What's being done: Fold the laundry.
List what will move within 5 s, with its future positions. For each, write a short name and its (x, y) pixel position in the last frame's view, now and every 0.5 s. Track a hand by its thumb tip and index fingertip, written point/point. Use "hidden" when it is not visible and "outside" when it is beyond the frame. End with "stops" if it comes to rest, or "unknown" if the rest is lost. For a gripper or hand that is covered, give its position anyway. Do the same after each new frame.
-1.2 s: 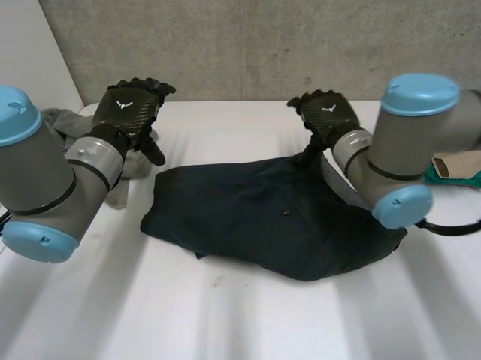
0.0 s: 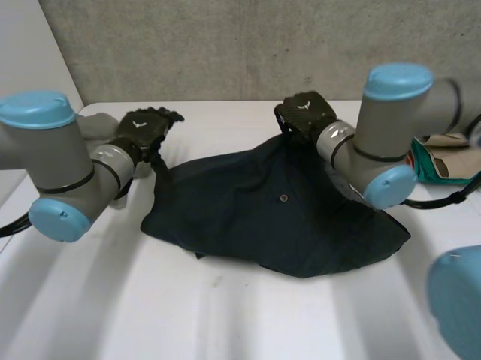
dark navy shorts: (274, 209) (255, 194) (235, 179) (216, 164) (214, 164) (234, 197) (248, 221) (251, 228) (251, 228) (248, 230) (248, 234)
left robot hand: (168, 179)/(181, 119) (164, 170)/(176, 124) (160, 162)/(172, 129) (156, 153)/(167, 134) (152, 145)/(162, 126) (148, 218)/(164, 201) (150, 249)/(185, 205) (189, 209)/(214, 173) (216, 185)/(230, 168) (177, 213)/(192, 198) (150, 246)/(171, 225)
right robot hand: (293, 142)/(285, 132) (297, 162)/(285, 144) (302, 182)/(285, 156) (306, 202)/(286, 168) (314, 220)/(298, 169) (351, 245)/(328, 216) (356, 243)/(330, 219) (356, 240)/(329, 213) (359, 243)/(331, 213) (357, 247)/(329, 218) (359, 252)/(331, 223)

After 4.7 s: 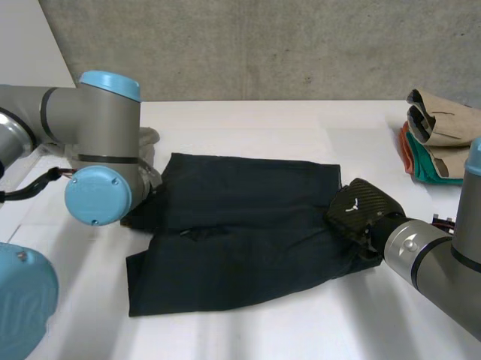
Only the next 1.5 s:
dark navy shorts: (246, 231) (249, 236) (252, 241) (254, 245)
left robot hand: (150, 230)/(165, 214) (151, 256)/(175, 233) (151, 282)/(184, 251) (151, 298)/(189, 263)
right robot hand: (355, 249)/(327, 220) (361, 253)/(334, 225) (367, 258)/(341, 230) (371, 260)/(345, 232)

